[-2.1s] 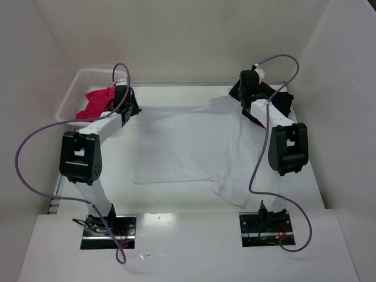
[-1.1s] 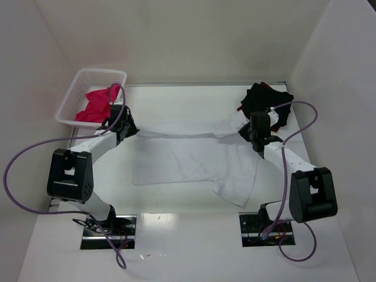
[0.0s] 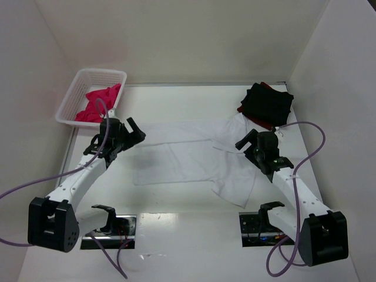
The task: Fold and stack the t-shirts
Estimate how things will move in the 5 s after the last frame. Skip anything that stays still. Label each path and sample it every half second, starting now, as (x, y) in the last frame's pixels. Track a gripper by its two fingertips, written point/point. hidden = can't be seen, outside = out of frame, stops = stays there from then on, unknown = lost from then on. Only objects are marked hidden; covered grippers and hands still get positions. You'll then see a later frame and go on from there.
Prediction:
robot's left gripper: (129, 143)/(145, 135) (128, 172)/(142, 160) (126, 185)/(140, 172) (132, 181)/(136, 179) (134, 181)/(134, 181) (136, 180)/(136, 180) (137, 178)/(137, 178) (137, 178)/(137, 178) (137, 178)/(137, 178) (138, 178)/(138, 178) (136, 157)/(136, 157)
robot's right gripper: (237, 144)/(251, 156) (238, 145)/(251, 158) (237, 147)/(251, 159) (238, 147)/(251, 161) (230, 165)/(244, 179) (229, 173)/(242, 185) (228, 185)/(238, 197) (224, 189)/(233, 202) (227, 195)/(231, 203) (227, 195)/(227, 195) (224, 174)/(224, 174)

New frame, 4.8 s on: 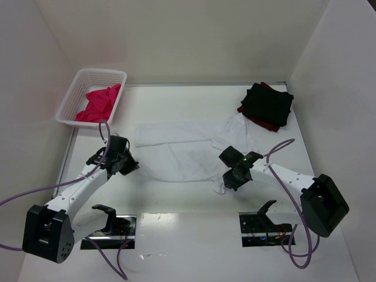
white t-shirt: (200, 153) (197, 147) (196, 142) (194, 140) stops
robot's left gripper: (137, 167)/(137, 167) (134, 154)/(134, 154) (135, 141)/(135, 141) (133, 138)/(133, 138) (131, 135)/(134, 133) (128, 125)/(142, 115) (139, 127)/(153, 120) (142, 133)/(156, 127) (142, 136)/(157, 130) (143, 138)/(157, 132) (143, 139)/(158, 133)
robot's right gripper: (227, 186)/(227, 186) (229, 157)/(229, 157) (226, 136)/(226, 136) (223, 128)/(223, 128) (216, 120)/(225, 130) (224, 114)/(233, 123) (227, 130)/(235, 138) (226, 137)/(231, 141) (225, 134)/(230, 138) (227, 133)/(229, 135) (231, 130)/(231, 131)

